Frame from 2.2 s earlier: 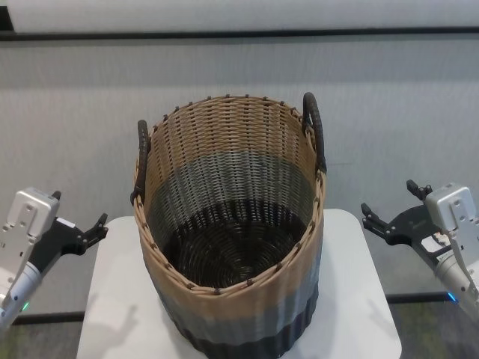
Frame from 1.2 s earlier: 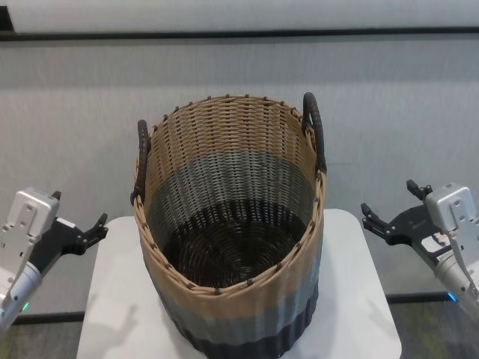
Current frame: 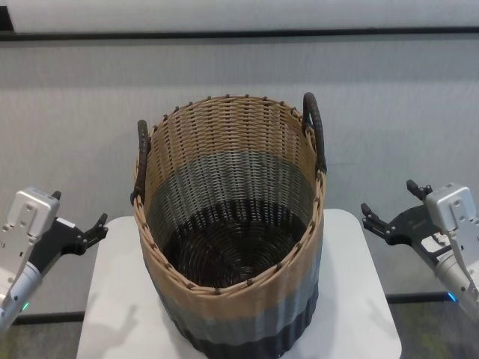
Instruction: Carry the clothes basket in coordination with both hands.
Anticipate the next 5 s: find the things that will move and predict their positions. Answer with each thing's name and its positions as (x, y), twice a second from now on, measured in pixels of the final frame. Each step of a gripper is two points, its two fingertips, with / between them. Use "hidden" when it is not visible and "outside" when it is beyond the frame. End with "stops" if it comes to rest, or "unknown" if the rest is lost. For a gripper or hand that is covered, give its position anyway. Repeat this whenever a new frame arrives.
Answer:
robot's left gripper: (60, 185)/(103, 207) (49, 175)/(94, 196) (17, 148)/(66, 165) outside/(51, 139) (21, 113)/(69, 128) (45, 118)/(90, 135) (69, 133)/(109, 149) (93, 144)/(131, 156) (110, 144)/(147, 154) (117, 145)/(155, 158) (122, 141)/(160, 157)
robot's right gripper: (362, 206)/(404, 185) (378, 203)/(421, 183) (409, 188)/(455, 168) (420, 157)/(470, 137) (416, 141)/(468, 121) (409, 142)/(461, 121) (400, 145)/(450, 124) (397, 146)/(447, 123) (400, 144)/(450, 121) (402, 144)/(452, 121) (405, 145)/(455, 123)

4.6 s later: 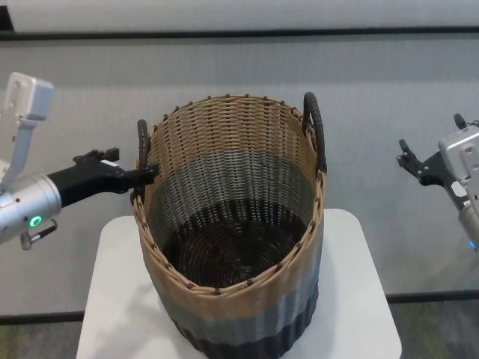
robot's left gripper: (119, 145)/(156, 158) (122, 140)/(160, 157) (119, 134)/(159, 151) stops
robot's right gripper: (402, 144)/(452, 121) (406, 145)/(455, 124) (409, 146)/(459, 125) (407, 136)/(457, 117) (387, 111)/(436, 95) (354, 104)/(398, 92) (320, 113)/(360, 101) (299, 125)/(337, 112) (290, 128)/(328, 116) (286, 129)/(322, 117) (284, 126)/(321, 114)

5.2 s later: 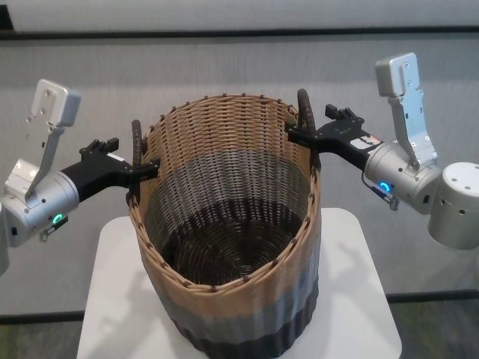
robot's left gripper: (118, 133)/(158, 150) (121, 134)/(160, 151) (126, 130)/(165, 148) (126, 127)/(165, 146) (129, 128)/(164, 145) (136, 131)/(158, 142) (141, 135)/(150, 139) (143, 137)/(146, 138) stops
robot's right gripper: (284, 125)/(321, 112) (285, 125)/(322, 112) (285, 125)/(322, 112) (284, 125)/(321, 111) (285, 125)/(321, 112) (289, 123)/(317, 113) (296, 121)/(311, 116) (301, 121)/(308, 118) stops

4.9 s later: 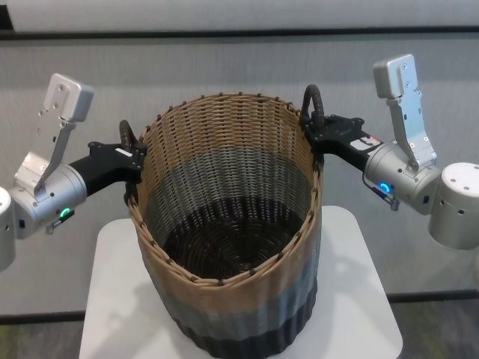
woven clothes basket: (229, 220) (230, 220) (229, 195) (229, 175) (232, 164) (234, 161) (233, 154) (233, 156) stops
robot's left gripper: (144, 138)/(145, 138) (146, 135)/(147, 135) (147, 119)/(149, 120) (147, 95)/(149, 96) (148, 75)/(149, 76) (145, 61)/(147, 62) (140, 49)/(142, 50) (141, 51)/(143, 52) (143, 54)/(144, 55) stops
robot's right gripper: (301, 121)/(308, 118) (303, 118)/(310, 116) (310, 104)/(317, 101) (318, 80)/(325, 77) (328, 60)/(335, 57) (334, 46)/(342, 43) (336, 36)/(345, 34) stops

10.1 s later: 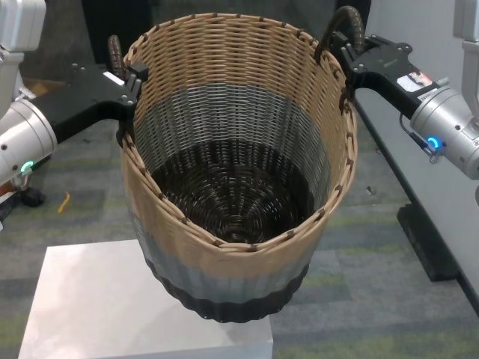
woven clothes basket: (234, 160) (234, 160) (223, 169) (196, 186) (166, 206) (145, 216) (128, 218) (121, 219) (117, 218) (118, 225) (132, 229)
robot's left gripper: (143, 54)/(145, 55) (144, 55)/(146, 56) (138, 57)/(140, 58) (112, 69)/(114, 70) (75, 89)/(77, 90) (49, 103)/(50, 104) (33, 107)/(34, 108) (26, 109)/(27, 109) (28, 110)/(30, 110) (36, 119)/(38, 120) (48, 134)/(50, 134)
robot's right gripper: (335, 37)/(343, 34) (333, 38)/(342, 35) (310, 50)/(318, 47) (269, 78)/(275, 74) (236, 103)/(242, 97) (213, 118)/(218, 112) (196, 130)/(201, 124) (184, 135)/(189, 129) (177, 138)/(181, 132) (173, 144)/(178, 138) (179, 145)/(184, 139)

